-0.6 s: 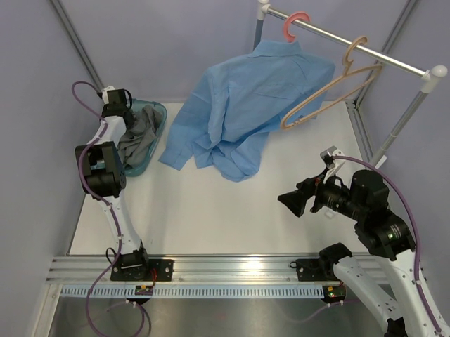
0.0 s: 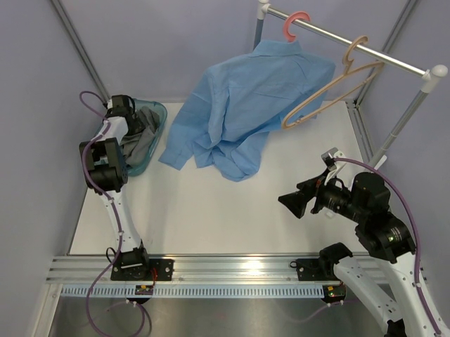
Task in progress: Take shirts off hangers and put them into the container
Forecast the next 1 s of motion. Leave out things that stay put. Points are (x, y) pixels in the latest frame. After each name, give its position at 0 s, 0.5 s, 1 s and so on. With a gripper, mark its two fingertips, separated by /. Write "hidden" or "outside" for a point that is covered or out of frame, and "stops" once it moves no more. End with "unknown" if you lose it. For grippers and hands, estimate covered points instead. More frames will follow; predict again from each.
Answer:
robot's left gripper: (125, 139)/(138, 131) (98, 107)/(120, 93) (88, 152)/(118, 142)
robot's right gripper: (279, 197)/(297, 185) (290, 189)/(311, 176) (319, 182)/(347, 175)

